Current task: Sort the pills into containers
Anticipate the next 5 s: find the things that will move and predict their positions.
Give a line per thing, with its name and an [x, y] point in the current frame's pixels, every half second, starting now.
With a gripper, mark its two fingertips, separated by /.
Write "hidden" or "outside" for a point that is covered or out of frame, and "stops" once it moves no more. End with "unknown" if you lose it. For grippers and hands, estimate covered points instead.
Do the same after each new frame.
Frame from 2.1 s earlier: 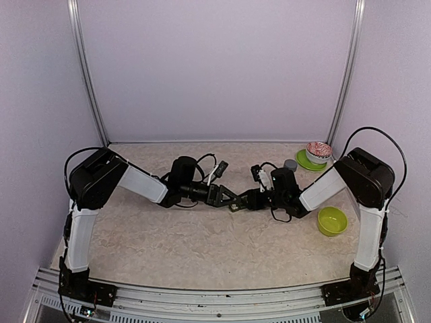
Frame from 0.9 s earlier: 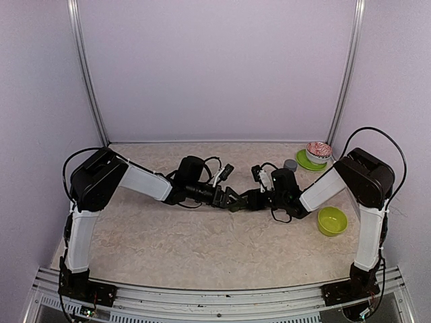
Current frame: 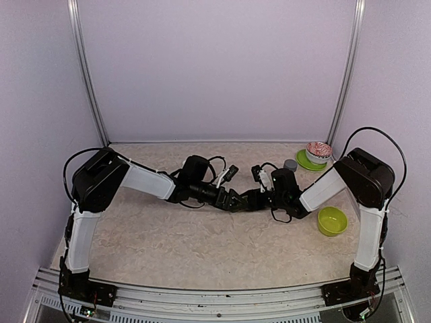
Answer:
green pill organizer: [240, 205] [240, 205] [240, 205] [240, 205] [240, 205] [240, 205] [240, 205] [240, 205] [240, 205] [239, 205] [237, 214]
robot's left gripper: [238, 205]/[247, 207] [237, 206]/[247, 208] [231, 197]/[242, 198] [221, 197]/[233, 201] [223, 191]/[236, 207] [230, 193]/[242, 211] [234, 198]/[243, 215] [239, 201]/[243, 211] [238, 203]/[242, 213] [238, 199]/[241, 209] [237, 211]/[238, 222]
robot's right gripper: [239, 198]/[248, 196] [239, 198]/[248, 196] [237, 200]/[249, 197] [237, 195]/[251, 193] [245, 194]/[260, 192] [256, 190]/[272, 188] [259, 192]/[276, 190] [261, 190]/[278, 188] [263, 189]/[279, 185] [266, 191]/[278, 179] [252, 221]/[255, 200]

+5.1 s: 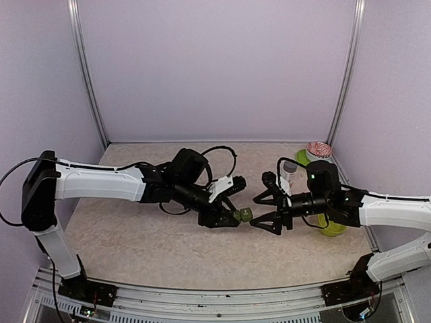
green pill organizer: [236, 216] [233, 221] [232, 229] stops
robot's left gripper: [236, 213]/[237, 224] [233, 223]/[233, 234] [233, 226]/[233, 237] stops
robot's right gripper: [251, 223]/[254, 202] [245, 238]/[245, 215] [242, 240]/[242, 219] [242, 238]/[242, 222] [242, 236]/[242, 224] [244, 238]/[243, 218] [242, 243]/[241, 222] [242, 240]/[242, 219] [242, 240]/[242, 219] [242, 241]/[241, 220] [242, 237]/[241, 224]

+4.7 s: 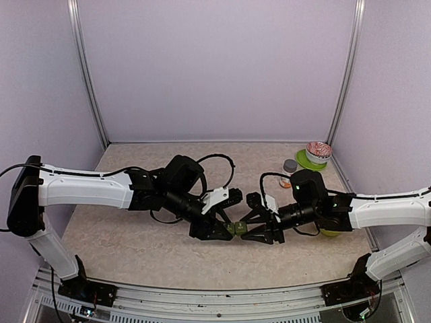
green pill organizer: [230, 229] [231, 229] [231, 229] [231, 229] [230, 231] [231, 232] [231, 233] [230, 231] [230, 230] [228, 223] [224, 207]
robot's left gripper: [231, 226]/[231, 238] [231, 227]/[231, 239] [231, 227]/[232, 239] [231, 227]/[232, 239] [231, 227]/[232, 239] [230, 229]/[231, 242] [231, 233]/[232, 245] [231, 231]/[232, 244] [229, 227]/[231, 240] [226, 224]/[228, 236] [221, 207]/[224, 217]
robot's right gripper: [242, 237]/[241, 223] [242, 237]/[242, 225] [242, 237]/[242, 225] [242, 240]/[241, 220] [242, 234]/[244, 210] [241, 228]/[247, 201] [240, 223]/[251, 198] [239, 222]/[251, 198] [241, 222]/[255, 198] [264, 190]/[286, 173] [271, 187]/[295, 172]

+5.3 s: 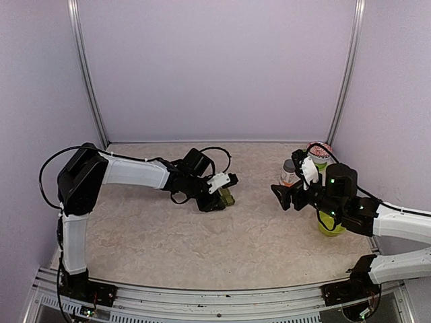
robot's left gripper: [220, 199]/[224, 208] [221, 201]/[225, 210] [219, 199]/[224, 211] [211, 195]/[218, 210] [205, 191]/[213, 206] [203, 188]/[213, 204] [196, 183]/[208, 199] [194, 178]/[208, 194] [192, 165]/[211, 182] [187, 169]/[209, 184] [183, 169]/[206, 184]
robot's right gripper: [272, 186]/[296, 172] [272, 186]/[296, 172] [272, 186]/[296, 171] [272, 186]/[295, 172] [273, 186]/[295, 172] [277, 183]/[301, 171] [278, 182]/[302, 171] [284, 177]/[309, 170] [285, 167]/[309, 164] [282, 165]/[303, 164] [277, 167]/[296, 165]

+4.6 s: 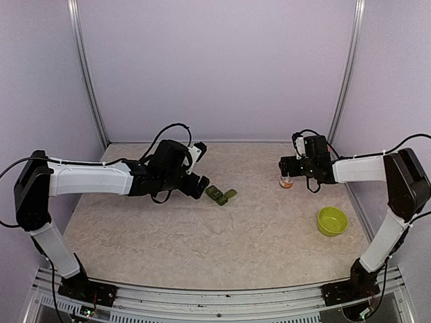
white and orange pill bottle with grey cap: [288, 174] [286, 174] [280, 177] [266, 186] [254, 199] [248, 211] stops
robot's left gripper: [185, 168]/[208, 183] [183, 169]/[206, 184] [182, 170]/[206, 184] [180, 170]/[204, 183] [178, 164]/[203, 177] [180, 165]/[204, 179] [185, 166]/[208, 181] [218, 169]/[238, 189] [239, 184]/[254, 206] [243, 195]/[254, 211] [248, 200]/[255, 211]
robot's right gripper: [280, 164]/[301, 162] [278, 167]/[295, 165] [278, 168]/[290, 166] [263, 176]/[274, 172] [246, 196]/[255, 187] [239, 211]/[247, 200] [236, 210]/[251, 190] [260, 192]/[281, 176] [278, 185]/[301, 174] stops

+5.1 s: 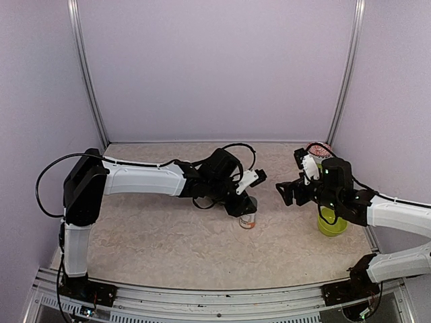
white and orange pill bottle with grey cap: [248, 213] [245, 205] [251, 190] [255, 180] [258, 172] [259, 171] [259, 171] [257, 175] [255, 179] [251, 183] [246, 191]
robot's left gripper: [248, 200]/[254, 210] [244, 191]/[251, 202] [245, 172]/[251, 182] [245, 161]/[252, 168] [246, 156]/[252, 162] [246, 156]/[252, 161] [247, 156]/[253, 161] [247, 157]/[252, 162] [230, 159]/[236, 173] [225, 159]/[220, 191] [231, 172]/[226, 203]
robot's right gripper: [277, 186]/[300, 175] [275, 195]/[294, 179] [272, 204]/[285, 180] [262, 204]/[274, 176] [253, 200]/[264, 172] [253, 194]/[263, 170] [251, 188]/[260, 168] [251, 184]/[258, 168] [250, 189]/[255, 173] [249, 198]/[247, 183] [246, 205]/[240, 195]

